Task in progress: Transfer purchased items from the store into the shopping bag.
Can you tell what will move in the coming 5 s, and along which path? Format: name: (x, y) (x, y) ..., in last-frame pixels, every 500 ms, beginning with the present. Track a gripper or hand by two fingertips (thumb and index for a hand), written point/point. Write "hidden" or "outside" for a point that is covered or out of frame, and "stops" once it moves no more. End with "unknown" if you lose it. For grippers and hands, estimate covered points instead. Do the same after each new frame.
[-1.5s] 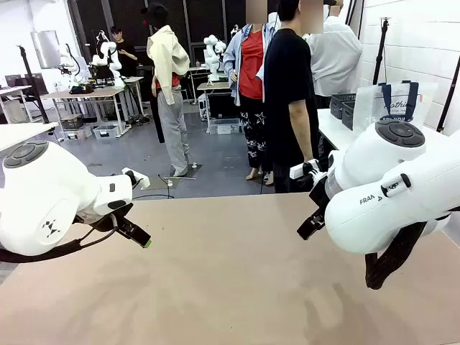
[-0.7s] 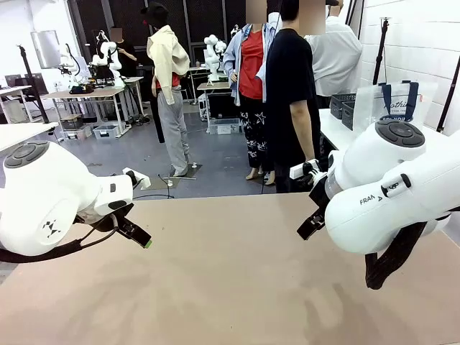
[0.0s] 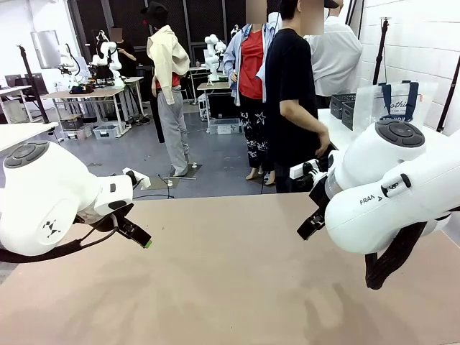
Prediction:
translucent shopping bag with navy handles: (393, 112) (391, 112) (389, 112) (387, 112) (367, 105) (343, 106) (308, 127) (266, 154) (240, 185) (231, 207) (229, 213)
hand on the left: (323, 151)/(317, 157) (333, 140)/(331, 147) (343, 129)/(345, 137) (352, 119)/(359, 127) (332, 114)/(340, 121) (306, 114)/(314, 121) (277, 126)/(281, 135) (250, 141)/(251, 154) (231, 159)/(230, 173) (220, 175)/(218, 190) (213, 173)/(208, 189)
hand on the right: outside outside outside outside (326, 121)/(328, 129) (319, 118)/(319, 128) (306, 131)/(304, 146) (281, 153)/(285, 174) (262, 167)/(270, 197) (254, 176)/(263, 213) (261, 173)/(275, 209)

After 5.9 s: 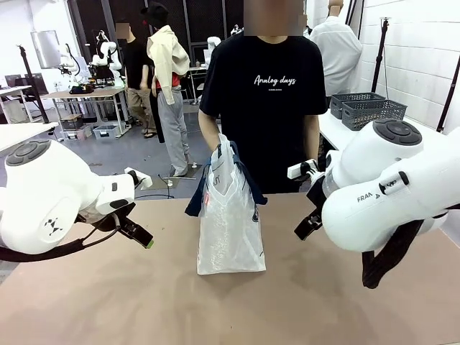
dark gray plastic basket: (373, 115) hidden (373, 115) (373, 115) (373, 115) (373, 115) (371, 115) (364, 118) (369, 119) (367, 129) (342, 162)
hand on the left: (227, 164)/(224, 176) (264, 187)/(268, 196) (253, 198)/(249, 206) (303, 187)/(298, 196) (329, 145)/(325, 154) (356, 114)/(352, 123) (362, 116)/(365, 123) (354, 119)/(357, 126) (353, 126)/(354, 135) (339, 136)/(339, 146) (301, 145)/(301, 162)
hand on the right: (308, 180)/(311, 191) outside outside outside (345, 103)/(344, 115) (351, 104)/(348, 113) (346, 106)/(349, 114) (339, 109)/(341, 116) (339, 112)/(341, 120) (334, 118)/(337, 126) (312, 138)/(323, 147)
robot's left gripper: (150, 247)/(128, 233) (154, 223)/(131, 217) (169, 167)/(144, 165) (174, 162)/(149, 160) (183, 160)/(153, 162) (189, 154)/(158, 157) (202, 146)/(171, 150) (220, 157)/(190, 161) (221, 165)/(191, 170) (219, 173)/(192, 176) (212, 173)/(198, 175)
robot's right gripper: (322, 221)/(298, 237) (312, 200)/(288, 212) (294, 147)/(269, 156) (289, 139)/(264, 148) (284, 142)/(256, 149) (280, 138)/(251, 147) (258, 142)/(227, 146) (255, 155)/(224, 159) (256, 163)/(225, 166) (251, 161)/(224, 165) (244, 170)/(233, 172)

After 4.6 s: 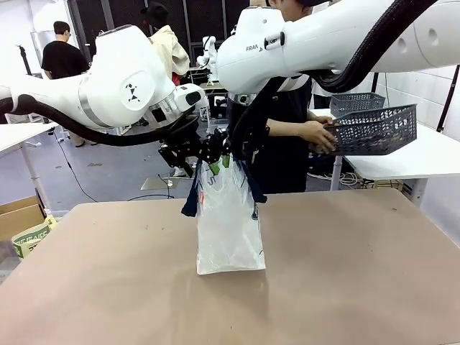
translucent shopping bag with navy handles: (228, 211) (227, 208) (221, 204) (215, 204) stops
dark gray plastic basket: (365, 132) (336, 169) (333, 185) (345, 205) (350, 216) (353, 224) stops
brown notebook: hidden (334, 172) (329, 188) (336, 203) (340, 213) (344, 222) (335, 213) (324, 201) (313, 190) (309, 184) (313, 179)
black and yellow tool: hidden hidden hidden hidden hidden hidden hidden (336, 231) (336, 231) (339, 234) (344, 226)
yellow utility knife: hidden (349, 185) (339, 206) (352, 230) (358, 243) (363, 252) stops
hand on the left: (335, 138)/(334, 149) (293, 147)/(293, 165) (289, 153)/(288, 175) (300, 163)/(298, 187) (297, 171)/(294, 188) (290, 178)/(287, 187) (298, 175)/(295, 185) (310, 171)/(305, 184) (307, 170)/(305, 188) (303, 171)/(302, 187) (299, 165)/(298, 181)
hand on the right: (332, 120)/(335, 127) (307, 142)/(321, 152) (308, 151)/(321, 162) (320, 162)/(335, 174) (327, 159)/(339, 173) (334, 153)/(341, 169) (328, 157)/(333, 170) (319, 163)/(323, 172) (336, 205)/(348, 215) (335, 232)/(357, 237) (340, 226)/(360, 229)
robot's left gripper: (217, 173)/(193, 176) (210, 173)/(199, 174) (181, 175)/(181, 175) (159, 179)/(159, 179) (142, 177)/(141, 177) (144, 182)/(144, 182) (145, 183)/(145, 183) (153, 183)/(153, 183) stops
robot's right gripper: (249, 163)/(225, 166) (244, 170)/(236, 172) (257, 168)/(257, 168) (268, 168)/(268, 168) (271, 170)/(271, 170) (273, 173)/(273, 173) (272, 172)/(272, 172) (268, 171)/(267, 171) stops

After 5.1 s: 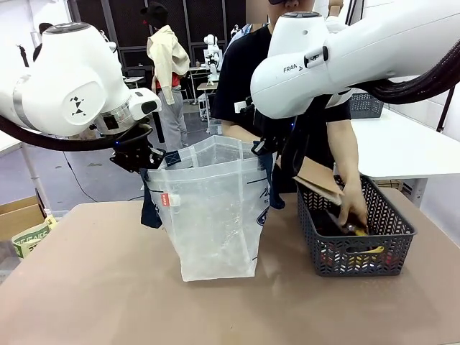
brown notebook: (313, 178) (291, 154) (247, 122) (208, 131) (214, 178) (218, 234) (220, 237) (221, 240) stops
black and yellow tool: (345, 224) (353, 178) (338, 159) hidden hidden (250, 143) (229, 194) (208, 246) (204, 257) stops
hand on the left: (298, 164)/(297, 180) (275, 139)/(273, 152) (236, 113)/(230, 121) (194, 113)/(180, 123) (196, 159)/(184, 172) (211, 179)/(200, 190) (210, 158)/(202, 167) (209, 136)/(204, 145) (239, 133)/(237, 143) (290, 160)/(290, 169) (337, 237)/(327, 242)
hand on the right: (341, 224)/(360, 226) (356, 175)/(346, 186) (340, 152)/(332, 165) outside (260, 132)/(260, 140) (248, 126)/(248, 138) (223, 114)/(228, 132) (198, 102)/(207, 127) (247, 125)/(256, 139) (331, 214)/(356, 229) (344, 225)/(360, 232)

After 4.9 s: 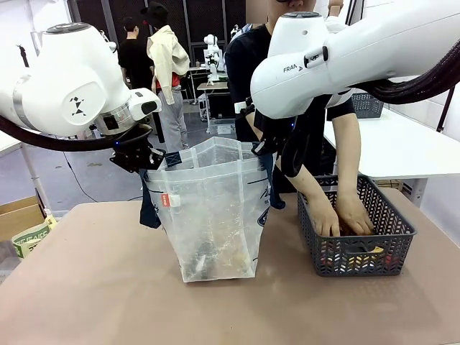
yellow tape measure: hidden (352, 219) (352, 221) hidden (350, 171) hidden hidden hidden hidden (208, 231) (208, 231)
white marker: hidden (351, 231) hidden hidden hidden hidden hidden (218, 105) (207, 166) (217, 226) (221, 250)
hand on the left: (336, 237)/(327, 242) (338, 237)/(326, 239) (344, 238)/(331, 240) (327, 210)/(317, 213) (282, 149)/(279, 158) (209, 101)/(201, 107) (214, 169)/(205, 180) (202, 127)/(199, 151) (191, 109)/(192, 125) (224, 124)/(222, 137) (269, 161)/(264, 170)
hand on the right: (344, 226)/(361, 234) (344, 219)/(357, 224) (345, 224)/(353, 232) (346, 211)/(354, 221) (344, 181)/(355, 193) outside (241, 112)/(247, 120) (212, 110)/(223, 118) (210, 147)/(217, 157) (234, 114)/(240, 128) (273, 137)/(280, 149)

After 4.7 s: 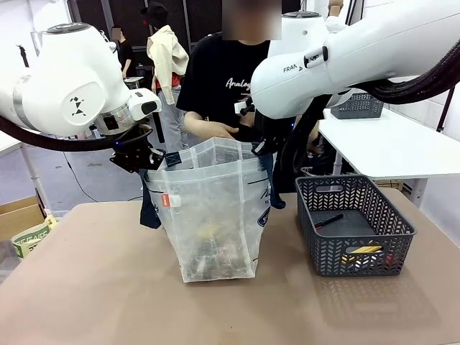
red and black pen: (328, 221) (328, 221) (328, 221) hidden hidden (333, 197) hidden hidden hidden (195, 192) (200, 233)
yellow utility knife: (362, 253) (362, 253) (362, 253) (362, 253) (361, 255) (351, 206) hidden (217, 114) (207, 147) (198, 188) (207, 233)
hand on the left: (238, 130)/(234, 142) (290, 181)/(284, 189) (334, 223)/(326, 228) (336, 227)/(327, 231) (333, 228)/(324, 232) (340, 192)/(329, 209) (282, 146)/(277, 158) (227, 111)/(225, 124) (208, 135)/(201, 146) (200, 171)/(190, 179) (207, 138)/(199, 150)
hand on the right: (244, 101)/(249, 116) (293, 161)/(300, 172) (337, 213)/(344, 220) (352, 235)/(363, 245) (350, 239)/(368, 251) (345, 197)/(356, 211) outside (253, 124)/(257, 134) (228, 144)/(236, 154) (206, 169)/(216, 179) (207, 145)/(215, 155)

